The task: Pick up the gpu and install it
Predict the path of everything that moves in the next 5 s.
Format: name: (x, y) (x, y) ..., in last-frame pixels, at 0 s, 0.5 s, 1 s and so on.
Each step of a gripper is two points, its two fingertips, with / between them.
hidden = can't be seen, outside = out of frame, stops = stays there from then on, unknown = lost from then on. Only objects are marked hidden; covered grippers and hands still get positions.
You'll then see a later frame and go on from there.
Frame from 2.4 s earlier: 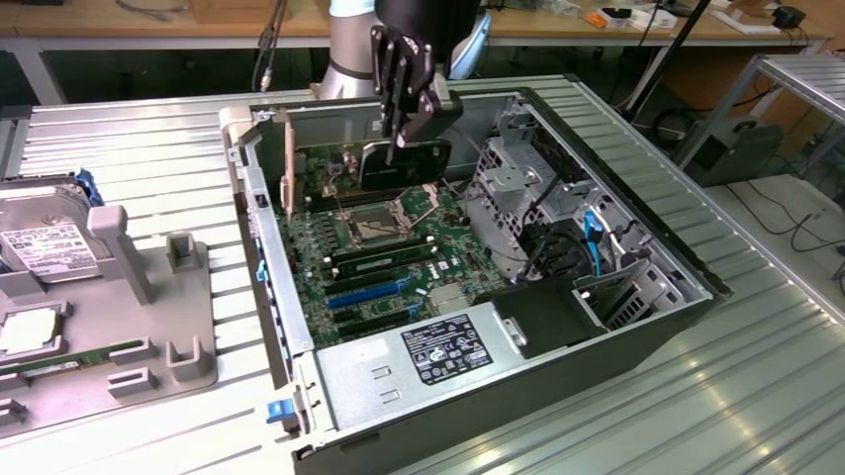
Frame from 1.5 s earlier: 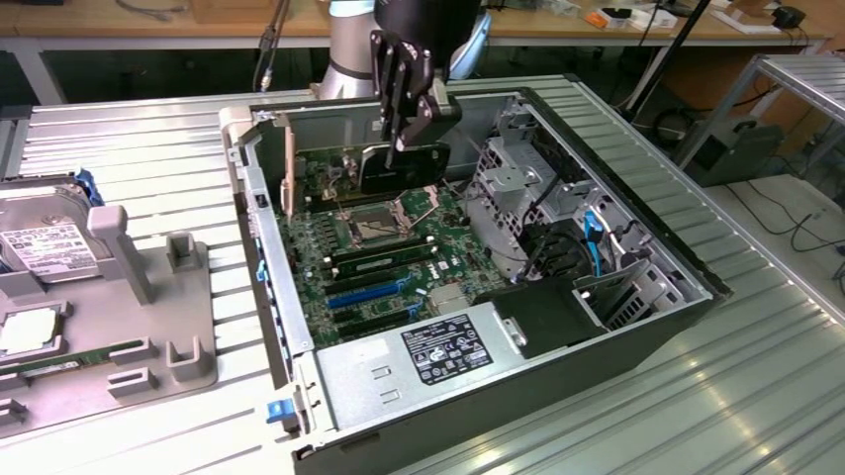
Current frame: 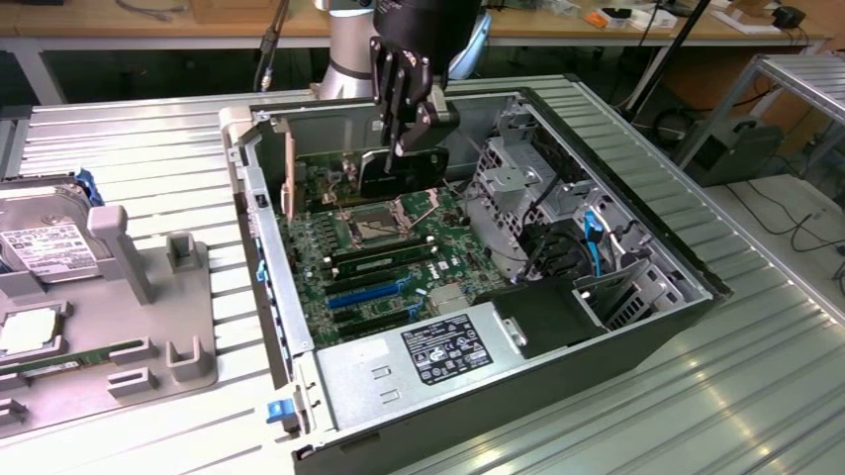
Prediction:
graphics card with black heatsink: (366, 179) (368, 181) (371, 182) (374, 183) (377, 184) (378, 187) (378, 190) (378, 193) (378, 197) (377, 202) (377, 208)
gripper: (388, 155)/(395, 166) (388, 155)/(395, 166) (388, 155)/(395, 166) (390, 157)/(397, 169) (398, 159)/(404, 170) (401, 161)/(407, 172) (401, 161)/(407, 172) (400, 165)/(407, 176) (399, 171)/(405, 182) (398, 177)/(404, 188) (397, 186)/(403, 196)

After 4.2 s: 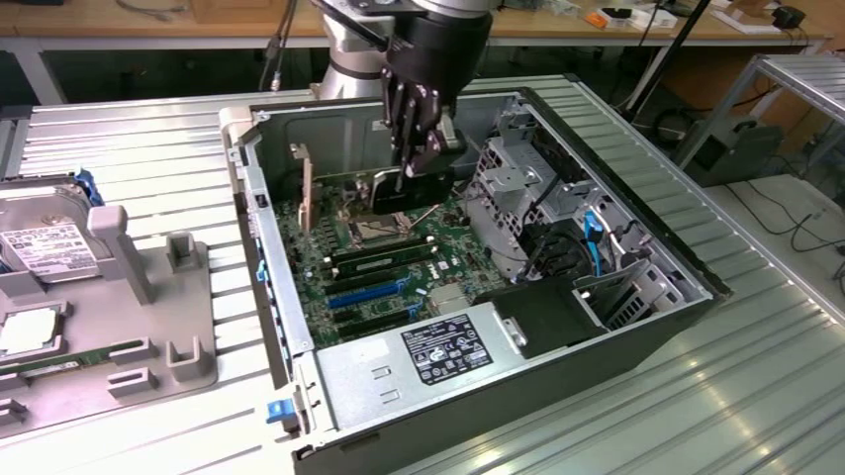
graphics card with black heatsink: (378, 198) (377, 205) (377, 211) (377, 218) (375, 225) (374, 231) (374, 234) stops
gripper: (399, 173)/(405, 185) (398, 180)/(404, 191) (396, 188)/(402, 199) (395, 195)/(401, 206) (394, 204)/(399, 215) (393, 210)/(398, 221) stops

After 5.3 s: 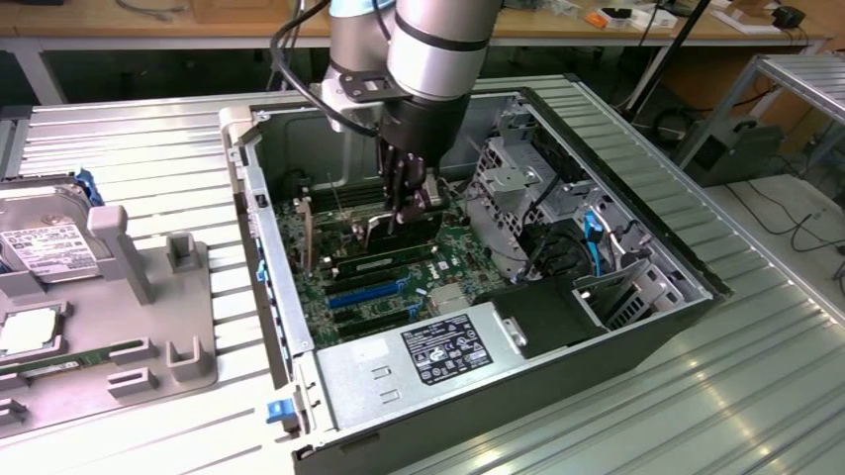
graphics card with black heatsink: (374, 239) (374, 240) (374, 241) (374, 242) (374, 243) (373, 244) (373, 248) (374, 255) (374, 262) (374, 269) (370, 273)
gripper: (391, 217)/(397, 228) (391, 218)/(397, 229) (391, 219)/(397, 230) (391, 219)/(397, 230) (391, 221)/(396, 232) (391, 222)/(396, 233) (391, 222)/(396, 233) (393, 228)/(398, 239) (396, 238)/(401, 249) (387, 246)/(392, 257) (388, 252)/(393, 263)

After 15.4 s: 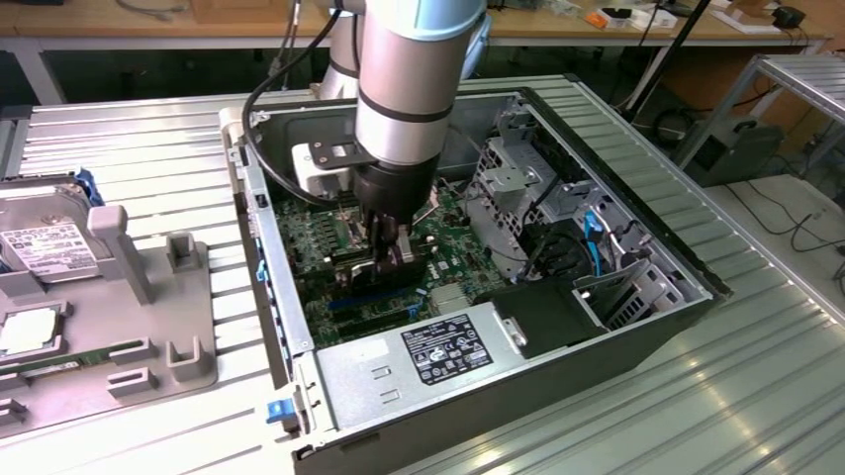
gripper: (375, 265)/(379, 276) (375, 268)/(379, 279) (373, 271)/(377, 282) (372, 271)/(376, 283) (371, 271)/(376, 283) (370, 260)/(380, 285) (372, 247)/(382, 272) (376, 257)/(378, 263) stops

